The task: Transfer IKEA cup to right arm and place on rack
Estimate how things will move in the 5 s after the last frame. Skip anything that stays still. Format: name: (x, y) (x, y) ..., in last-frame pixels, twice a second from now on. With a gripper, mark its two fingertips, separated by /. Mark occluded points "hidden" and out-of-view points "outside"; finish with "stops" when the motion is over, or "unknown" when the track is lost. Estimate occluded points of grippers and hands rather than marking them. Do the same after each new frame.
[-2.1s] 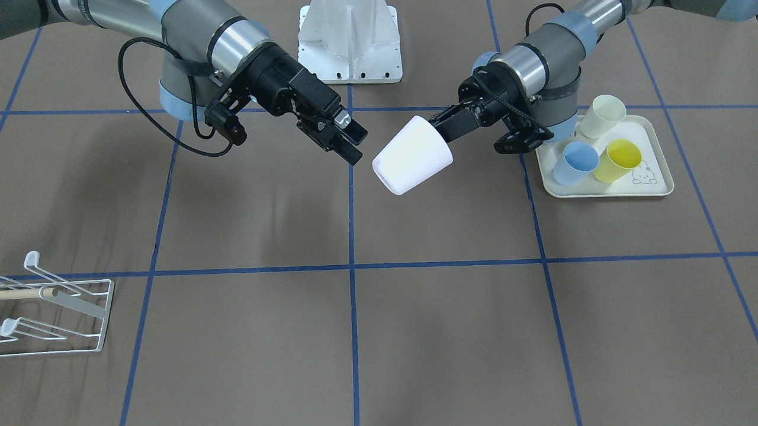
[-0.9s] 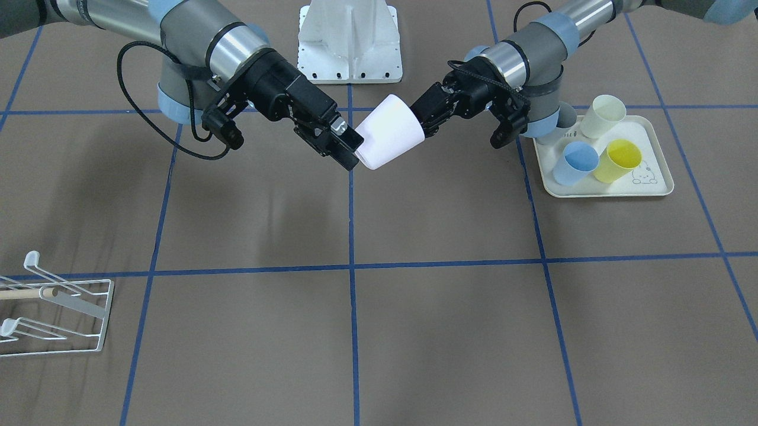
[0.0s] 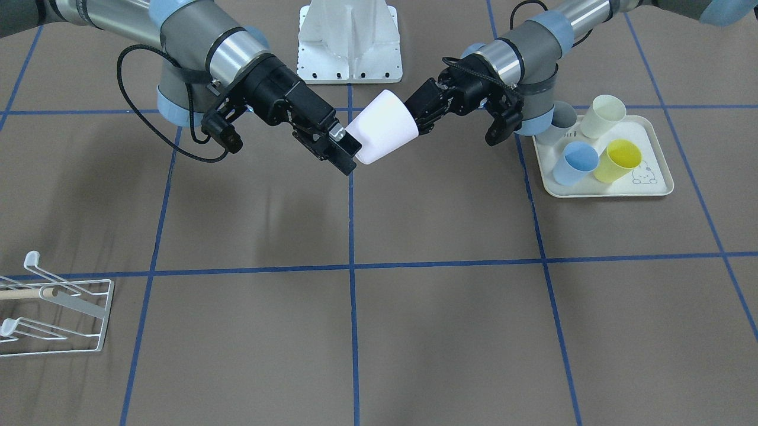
pale pink cup: (381, 127) (380, 127) (376, 127) (371, 128) (368, 128) (364, 128) (361, 128) (360, 128) (359, 129) (358, 128) (347, 137)
robot's left gripper: (381, 138)/(381, 137) (378, 138)/(378, 137) (375, 140)/(375, 139) (371, 139)/(371, 139) (369, 141)/(369, 140) (363, 138)/(363, 138) (362, 140)/(362, 139) (362, 140)/(362, 140) (359, 141)/(359, 140) (359, 144)/(358, 138) (369, 150)/(367, 129)

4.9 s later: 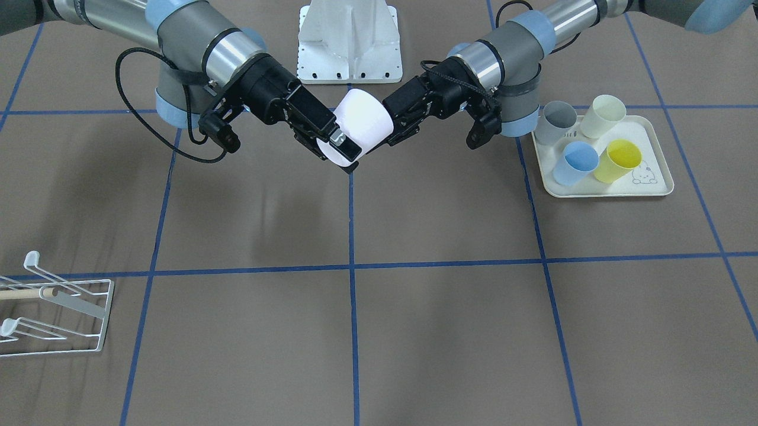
pale pink cup: (356, 127) (317, 167) (277, 207) (214, 235) (141, 242) (59, 231) (1, 226) (3, 236) (5, 245) (4, 250) (2, 251)
robot's left gripper: (367, 150)/(365, 131) (375, 153)/(374, 130) (386, 161)/(384, 139) (427, 187)/(415, 164) (493, 191)/(466, 175) (559, 196)/(527, 185) (572, 195)/(540, 184) stops
robot's right gripper: (356, 158)/(353, 170) (327, 184)/(327, 195) (251, 260)/(250, 267) (190, 283)/(168, 289) (115, 264)/(80, 264) (5, 267)/outside outside outside outside outside outside

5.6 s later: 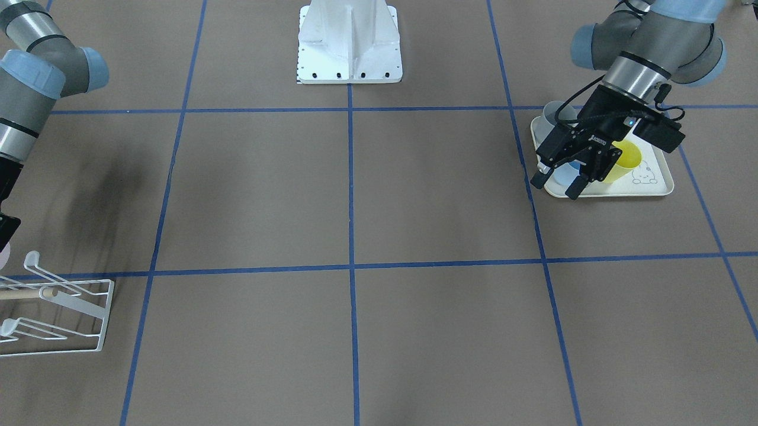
pale pink cup: (0, 253) (0, 256) (0, 260) (1, 263) (1, 266) (3, 267) (6, 267) stops

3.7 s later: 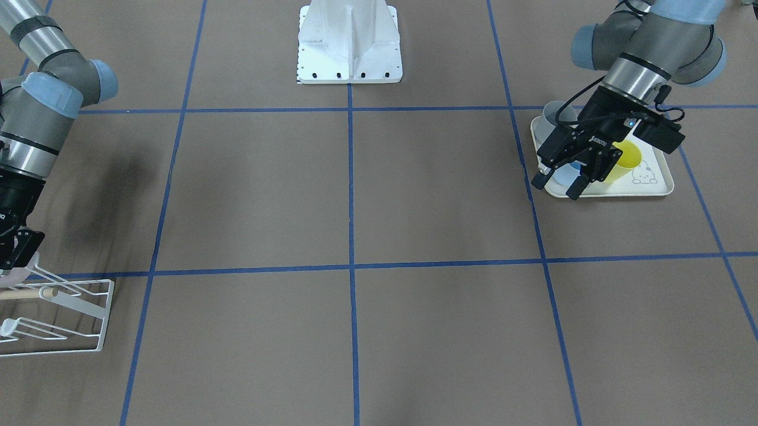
robot's left gripper: (569, 197)/(537, 187) (567, 196)/(535, 185) (567, 196)/(535, 185) (567, 197)/(535, 186) (568, 197)/(536, 187) (584, 193)/(551, 184) (669, 169)/(635, 162) (707, 124)/(676, 121) (683, 88)/(653, 88) (661, 97)/(630, 99) (650, 104)/(618, 106)
robot's right gripper: outside outside outside outside outside outside outside (62, 186)/(40, 198) (112, 175)/(94, 188) (140, 169)/(123, 183) (146, 169)/(129, 183)

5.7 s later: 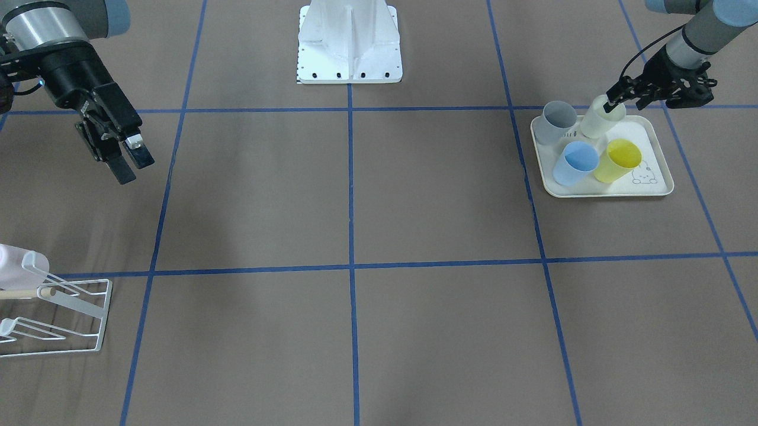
cream white cup: (602, 117) (607, 115) (613, 113) (626, 106) (636, 105) (634, 113) (603, 136) (548, 172) (534, 168) (528, 158) (503, 145)
robot's left gripper: (638, 108)/(607, 110) (626, 109)/(603, 110) (619, 111)/(617, 112) (649, 99)/(647, 99) (669, 84)/(668, 84) (658, 98)/(657, 98) (604, 132)/(603, 132) (546, 166)/(546, 166) (533, 179)/(533, 179) (518, 161)/(519, 161) (464, 126)/(465, 126)
robot's right gripper: (148, 168)/(131, 183) (149, 168)/(132, 183) (149, 169)/(131, 183) (154, 168)/(136, 183) (164, 167)/(146, 181) (175, 166)/(156, 180) (215, 153)/(197, 170) (296, 135)/(281, 155) (377, 129)/(361, 146) (394, 105)/(382, 127) (392, 102)/(384, 126)

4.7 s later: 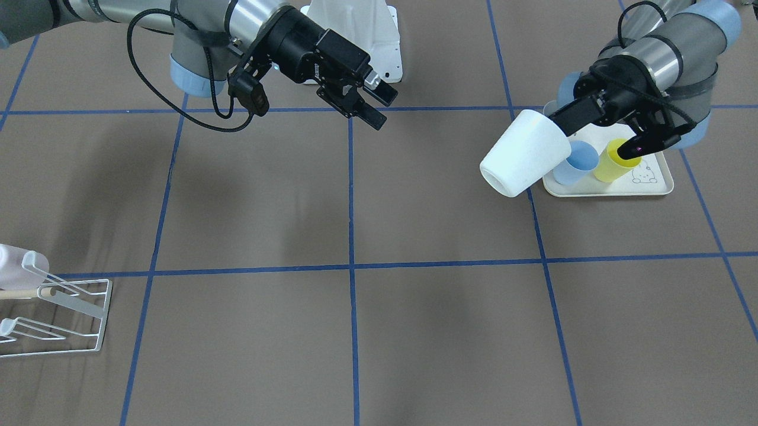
cream white cup: (525, 153) (484, 138) (444, 123) (414, 113) (401, 109) (397, 110) (392, 111) (389, 110) (388, 107) (372, 119) (351, 136)
robot's left gripper: (500, 145)/(500, 145) (438, 119)/(439, 118) (424, 121)/(425, 120) (405, 117)/(405, 116) (397, 115)/(397, 114) (391, 117)/(391, 117) (387, 116)/(388, 116) (385, 115)/(386, 115) (377, 118)/(378, 117) (378, 127)/(386, 115) (385, 129)/(397, 112)
robot's right gripper: (394, 99)/(385, 123) (390, 110)/(382, 132) (389, 108)/(379, 136) (389, 106)/(379, 135) (387, 113)/(377, 141) (388, 113)/(378, 140) (388, 114)/(379, 141) (388, 118)/(379, 143) (390, 125)/(383, 144) (384, 125)/(379, 145) (368, 137)/(364, 157)

